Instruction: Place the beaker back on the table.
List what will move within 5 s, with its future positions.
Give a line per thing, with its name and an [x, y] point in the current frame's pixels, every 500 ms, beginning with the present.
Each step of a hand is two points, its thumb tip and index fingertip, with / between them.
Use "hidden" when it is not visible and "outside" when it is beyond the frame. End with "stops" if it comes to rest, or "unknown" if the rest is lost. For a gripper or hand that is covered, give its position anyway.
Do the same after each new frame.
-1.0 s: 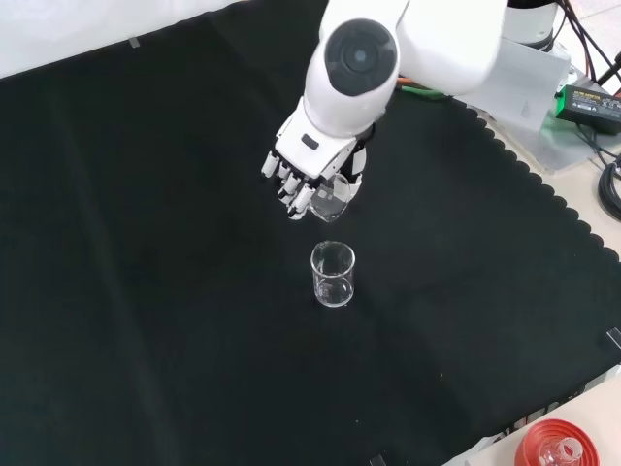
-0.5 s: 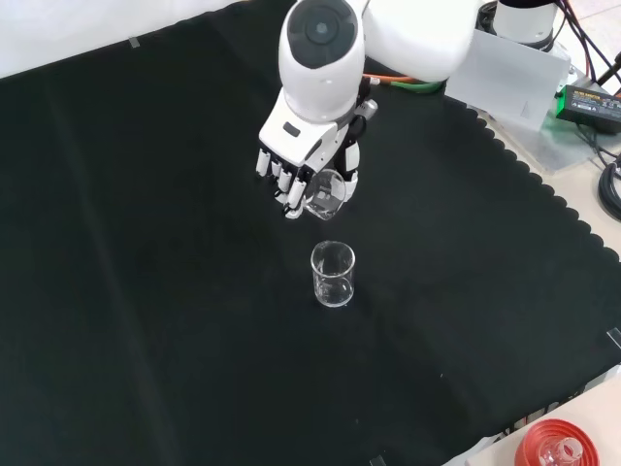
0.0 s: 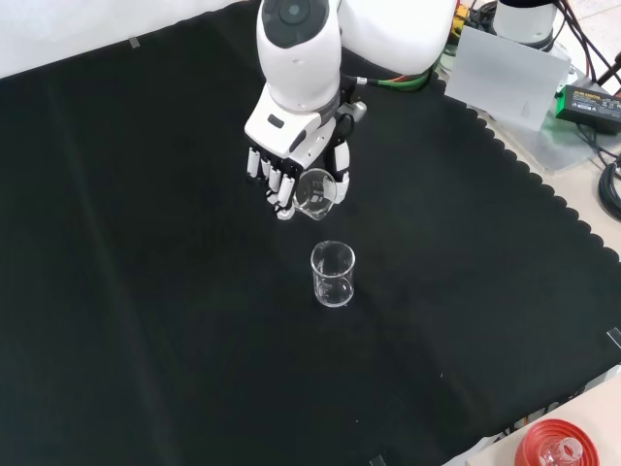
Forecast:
clear glass beaker: [313, 193] [305, 199] [298, 201] [293, 203] [290, 205] [288, 208] [286, 215] [283, 221] [278, 227] [277, 231] [279, 234]
white five-fingered robot hand: [338, 201]/[286, 217] [330, 207]/[279, 223] [324, 210]/[274, 226] [321, 211]/[271, 227] [319, 211]/[270, 227] [317, 214]/[269, 228] [315, 221]/[266, 234] [311, 227]/[263, 240] [307, 231]/[257, 244] [305, 234]/[256, 249] [307, 236]/[259, 252]

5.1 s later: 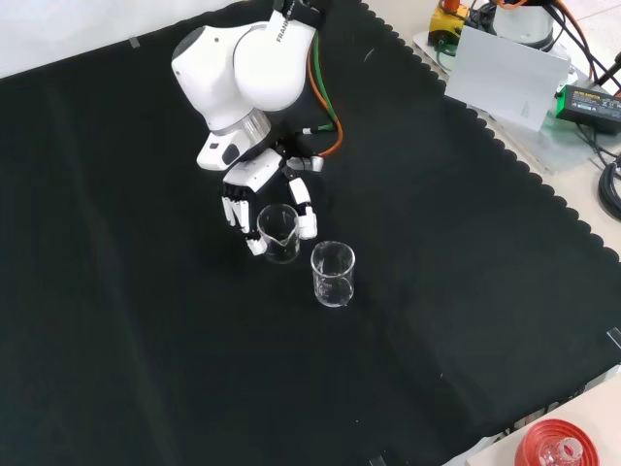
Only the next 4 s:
white five-fingered robot hand: [308, 236]/[260, 252] [309, 240]/[261, 255] [309, 240]/[261, 254] [305, 240]/[257, 255] [302, 241]/[253, 255] [301, 235]/[248, 249] [301, 227]/[242, 241] [304, 210]/[242, 221] [307, 195]/[244, 204]

